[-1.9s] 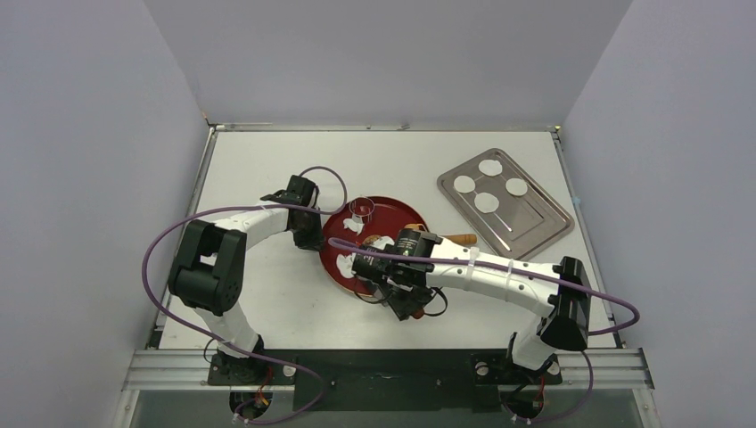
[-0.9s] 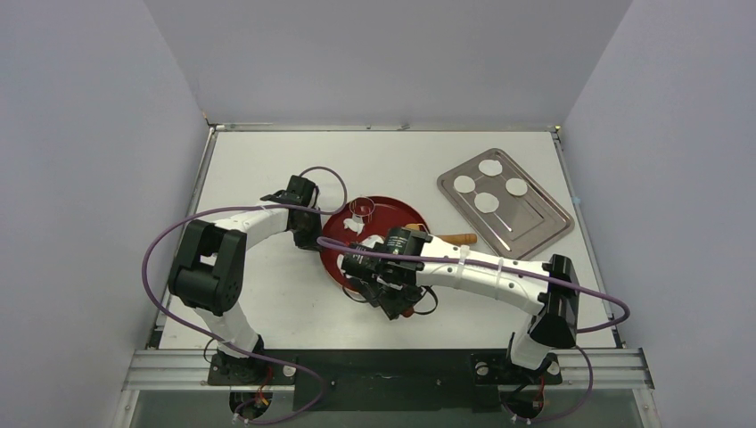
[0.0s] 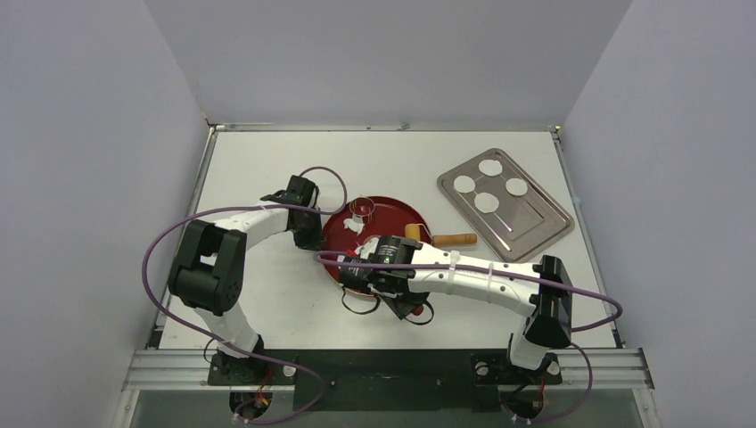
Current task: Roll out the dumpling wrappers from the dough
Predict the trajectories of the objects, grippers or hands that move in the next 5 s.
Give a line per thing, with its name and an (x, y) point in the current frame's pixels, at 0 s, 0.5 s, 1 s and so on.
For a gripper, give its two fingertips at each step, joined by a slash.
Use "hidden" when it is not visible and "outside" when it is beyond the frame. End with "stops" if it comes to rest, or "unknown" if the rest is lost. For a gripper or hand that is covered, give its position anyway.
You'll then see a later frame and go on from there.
white dough scrap: (343, 264) hidden hidden hidden hidden hidden (328, 252) stops
metal spatula with red handle: (383, 286) (373, 288) (366, 283) (358, 277) (352, 269) (350, 256) (348, 244) (371, 228) (408, 226) (396, 223) (408, 210)
left gripper: (319, 246)/(325, 242) (319, 246)/(325, 242) (319, 246)/(325, 242) (319, 246)/(325, 242) (319, 246)/(325, 242) (319, 246)/(325, 242) (319, 246)/(325, 242) (317, 245)/(324, 241) (312, 242)/(321, 237) (306, 234)/(316, 228) (301, 231)/(313, 224)
right gripper: (399, 313)/(411, 301) (391, 319)/(403, 307) (383, 314)/(395, 302) (375, 309)/(387, 297) (368, 300)/(380, 288) (366, 284)/(377, 273) (363, 268)/(375, 257) (388, 258)/(401, 247) (421, 257)/(434, 246) (411, 256)/(425, 246) (424, 241)/(439, 230)

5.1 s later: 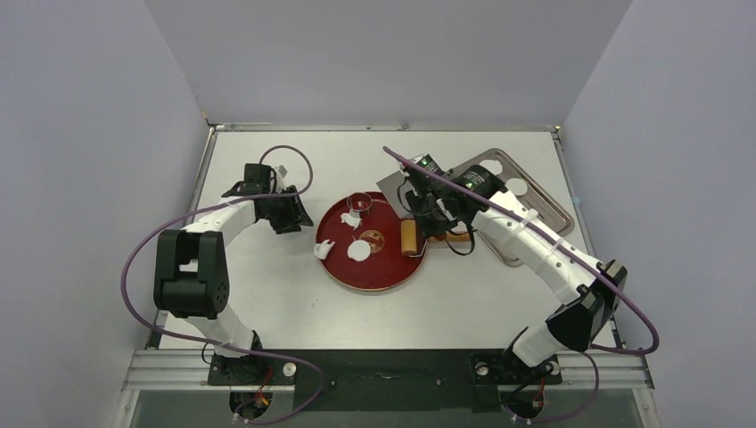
white dough scrap: (324, 249) (340, 258) (338, 257) (338, 257) (338, 257) hidden hidden (326, 246) (326, 246) (325, 242) (325, 235)
metal spatula with red handle: (415, 206) (431, 206) (425, 221) (385, 268) (382, 279) (369, 273) (366, 251) (363, 228) (385, 265) (389, 279) (386, 274)
left gripper: (300, 232)/(313, 225) (299, 225)/(314, 221) (310, 227)/(324, 225) (304, 223)/(318, 223) (305, 231)/(318, 230) (304, 235)/(316, 233) (302, 233)/(314, 230) (300, 232)/(312, 228) (311, 231)/(322, 228) stops
right gripper: (431, 234)/(445, 223) (450, 244)/(464, 233) (444, 256)/(458, 245) (411, 293)/(423, 281) (401, 302)/(413, 291) (382, 298)/(394, 287) (379, 279)/(391, 267) (376, 259)/(389, 248) (401, 289)/(414, 277) (407, 302)/(420, 290) (403, 298)/(416, 287)

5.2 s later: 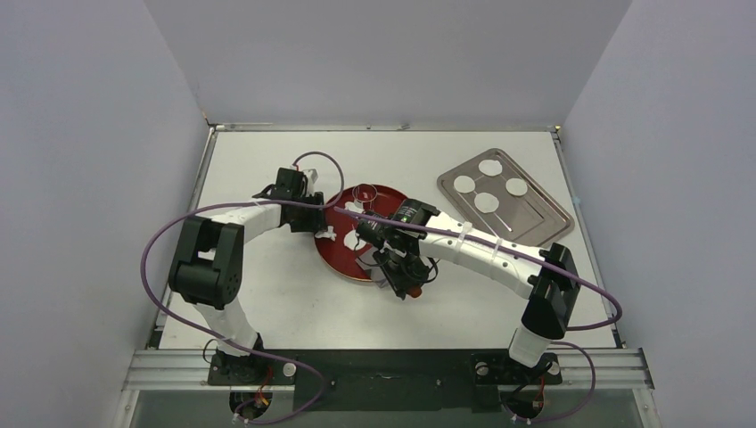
metal spatula with red handle: (385, 272) (384, 270) (385, 269) (385, 270) (387, 269) (391, 263) (394, 261) stops
right gripper: (402, 296)/(415, 285) (400, 293)/(413, 282) (399, 290)/(413, 279) (400, 295)/(414, 284) (401, 294)/(415, 283) (404, 287)/(419, 276) (407, 285)/(421, 274) (413, 287)/(427, 277) (406, 281)/(421, 271) (408, 281)/(422, 272) (414, 287)/(427, 277)

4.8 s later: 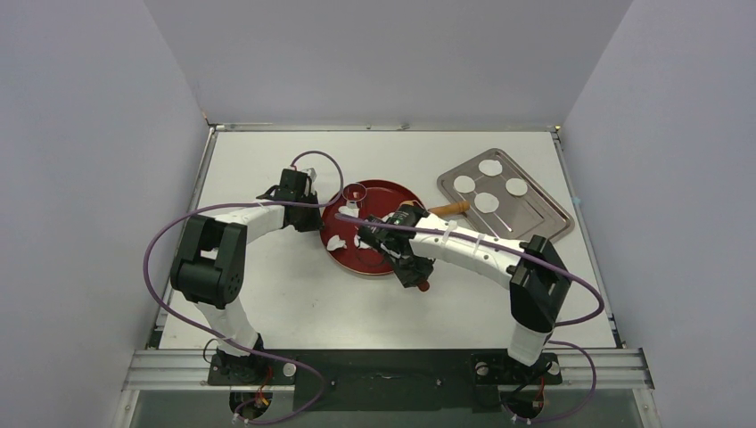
round white dough wrapper: (365, 240) (365, 240) (365, 241) (365, 241) (365, 242) (354, 233) (346, 228) (344, 230) stops
metal spatula with red handle: (397, 259) (400, 260) (401, 262) (397, 259) (400, 265) (388, 263) (385, 260) (390, 253) (385, 247) (379, 252) (373, 256)
right gripper: (411, 285)/(424, 275) (418, 289)/(430, 279) (421, 293)/(434, 282) (416, 287)/(429, 278) (418, 294)/(431, 283) (409, 294)/(422, 283) (407, 292)/(420, 282) (411, 285)/(424, 275) (406, 277)/(419, 267) (401, 281)/(414, 270) (394, 286)/(407, 275)

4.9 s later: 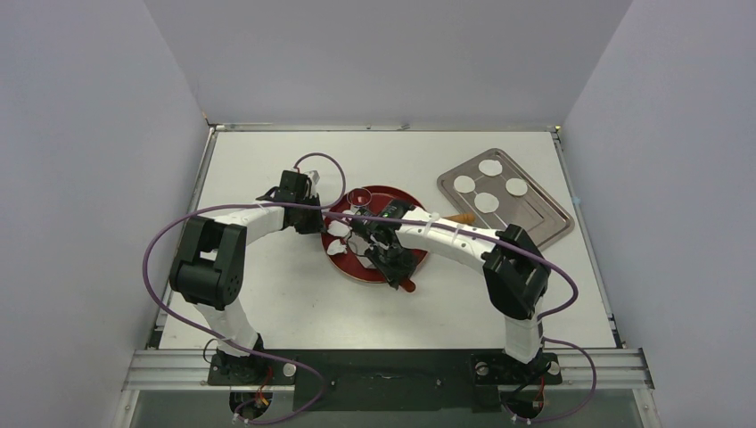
metal spatula with red handle: (373, 257) (369, 253) (366, 248) (365, 248) (365, 249) (365, 248) (365, 247) (368, 246) (370, 247) (362, 241) (356, 239)
right gripper: (395, 286)/(408, 275) (390, 282)/(403, 272) (386, 277)/(399, 267) (386, 276)/(399, 266) (386, 276)/(400, 266) (386, 274)/(400, 263) (387, 272)/(400, 261) (390, 274)/(403, 263) (392, 276)/(405, 264) (383, 269)/(396, 259) (376, 268)/(389, 257)

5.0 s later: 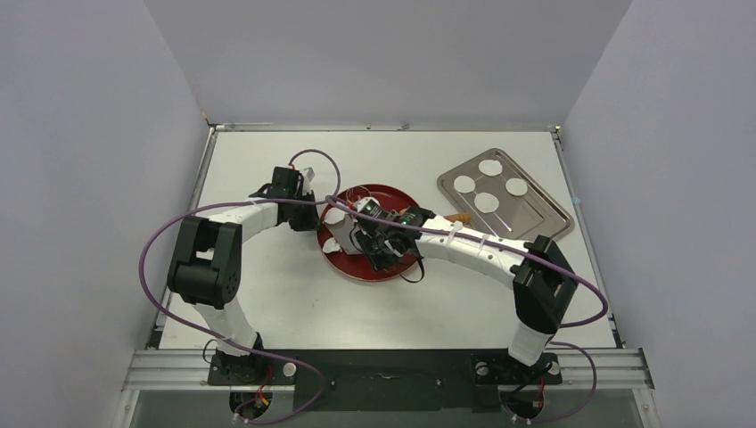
round red plate: (371, 232) (371, 232) (371, 232) (371, 232) (371, 232) (371, 232) (370, 232) (369, 234) (367, 246) stops
wooden dough roller: (432, 221) (432, 221) (432, 221) (432, 221) (432, 221) (432, 221) (432, 225) (432, 230) (430, 257) stops
metal ring cutter: (358, 196) (373, 194) (371, 196) (371, 196) (371, 196) (371, 196) hidden hidden hidden hidden (383, 209)
white dough scrap: (345, 206) (347, 206) (344, 204) (344, 205) (350, 209) (364, 221) (364, 221) (363, 220) (365, 230) (365, 231) hidden
round white dough wrapper: (334, 215) (345, 213) (341, 209) (340, 210) (345, 214) (360, 229) (360, 231) (359, 233) (358, 244) stops
metal spatula with red handle: (356, 239) (367, 236) (362, 233) (360, 234) (367, 241) (385, 256) (391, 227) (395, 202) (390, 214) (384, 221) (384, 229)
right gripper: (376, 268)/(389, 258) (382, 265)/(395, 255) (379, 268)/(392, 258) (380, 272)/(393, 263) (390, 281)/(403, 271) (413, 295)/(426, 284) (412, 266)/(426, 256) (413, 242)/(427, 232) (409, 251)/(422, 241) (402, 255)/(415, 244) (397, 263)/(411, 254)

